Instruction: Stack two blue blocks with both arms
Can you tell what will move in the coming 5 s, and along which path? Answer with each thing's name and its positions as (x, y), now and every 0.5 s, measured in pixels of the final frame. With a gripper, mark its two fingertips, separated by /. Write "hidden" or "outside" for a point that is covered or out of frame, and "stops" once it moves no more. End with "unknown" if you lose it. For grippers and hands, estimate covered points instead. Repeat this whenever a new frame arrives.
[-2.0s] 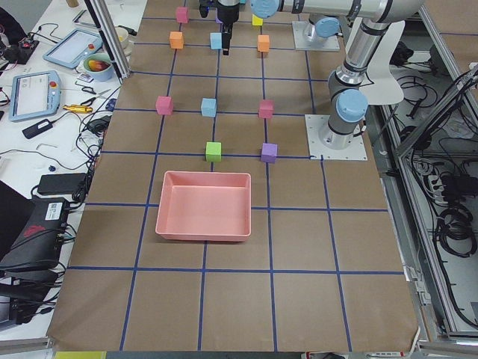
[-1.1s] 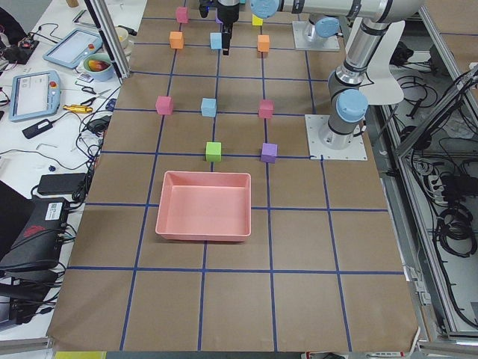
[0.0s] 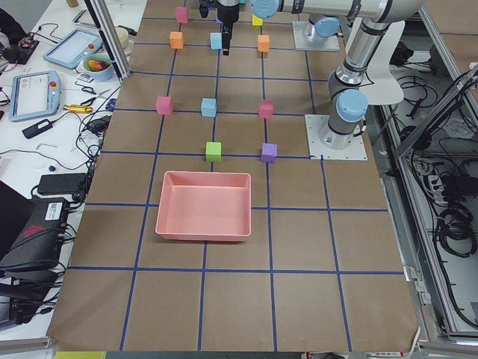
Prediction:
light blue block: (217, 40) (217, 40) (217, 40) (217, 40) (217, 40) (213, 37) (208, 33) (203, 45) (198, 57) (193, 67) (193, 69)
robot's right gripper: outside (217, 7)/outside (210, 24)/(209, 14) (215, 37)/(214, 27) (216, 43)/(215, 33) (216, 43)/(215, 37) (207, 34)/(207, 29) (198, 45)/(199, 40) (191, 63)/(193, 58) (192, 69)/(193, 63) (192, 70)/(194, 64)

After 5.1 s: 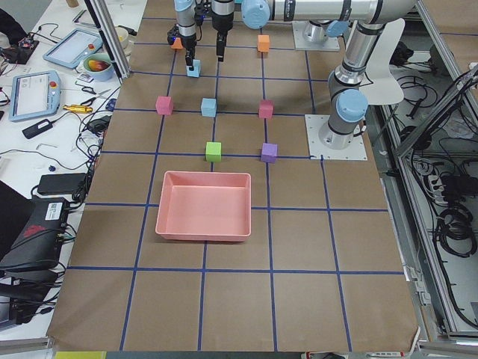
light blue block: (208, 107) (208, 107) (208, 107) (208, 107) (208, 107) (198, 90) (193, 77) (192, 68) (191, 58) stops
robot's left gripper: (221, 61)/(224, 46) (209, 82)/(213, 67) (205, 104)/(209, 91) (205, 113)/(208, 100) (206, 115)/(208, 105) (198, 104)/(198, 96) (186, 75)/(186, 67) (188, 66)/(189, 59) (190, 67)/(191, 60) (191, 70)/(190, 58) (191, 60)/(190, 47)
robot's right gripper: (192, 70)/(194, 64) (191, 69)/(193, 58) (190, 48)/(193, 37) (202, 19)/(204, 9) (222, 4)/outside outside outside stops

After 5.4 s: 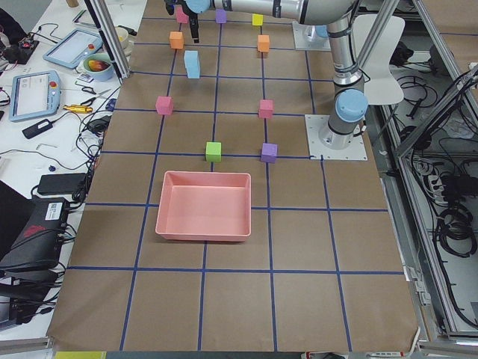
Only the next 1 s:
robot's left gripper: (197, 43)/(196, 28) (222, 38)/(221, 24) (229, 51)/(230, 37)

